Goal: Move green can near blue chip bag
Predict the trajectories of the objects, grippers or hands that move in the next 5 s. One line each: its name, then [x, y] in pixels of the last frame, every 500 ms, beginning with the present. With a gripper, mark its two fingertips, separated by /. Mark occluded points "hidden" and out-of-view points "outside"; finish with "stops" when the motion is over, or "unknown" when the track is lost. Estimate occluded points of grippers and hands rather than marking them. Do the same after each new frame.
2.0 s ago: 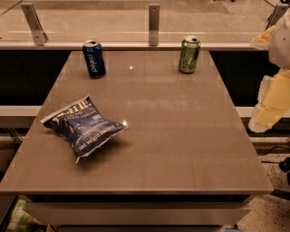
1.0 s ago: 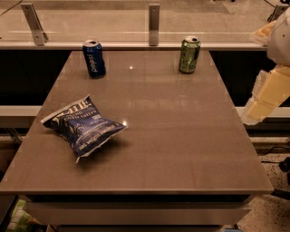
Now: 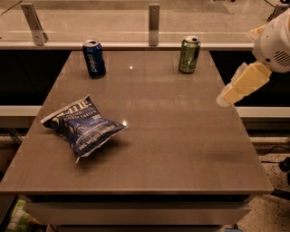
robot gripper: [221, 102]/[249, 35] [220, 100]/[250, 35] [215, 94]/[253, 36] [209, 88]/[253, 37] [205, 84]/[249, 40] [202, 81]/[245, 44] [198, 79]/[239, 46] [193, 73]/[233, 45] [190, 70]/[230, 43] [188, 68]/[227, 42] [184, 63]/[223, 40]

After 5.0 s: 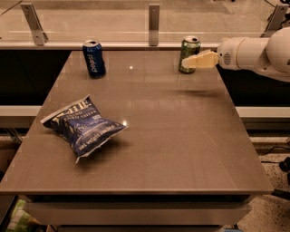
green soda can: [189, 55] [189, 55] [189, 55] [189, 55] [189, 55] [183, 56] [181, 56] [181, 55] stops
robot gripper: [184, 63]/[223, 40] [179, 60]/[217, 38] [173, 58]/[209, 36] [170, 56]/[203, 36] [169, 54]/[200, 37] [173, 51]/[188, 40] [173, 50]/[186, 41] [172, 49]/[186, 39] [172, 48]/[186, 38] stops

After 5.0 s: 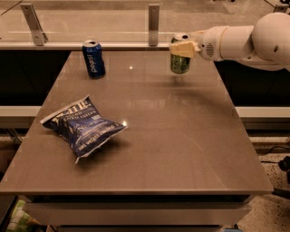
green soda can: [181, 53] [175, 61] [169, 68] [164, 75] [158, 81] [148, 88] [138, 95] [135, 97] [134, 97] [134, 97] [132, 98]
robot gripper: [171, 48]/[185, 37] [164, 56]/[179, 43] [158, 63]/[174, 50] [152, 70]/[168, 57] [145, 75]/[162, 62] [134, 83]/[153, 69] [124, 91]/[143, 77] [120, 92]/[139, 78] [119, 92]/[139, 78] [119, 92]/[139, 78] [117, 93]/[137, 79]

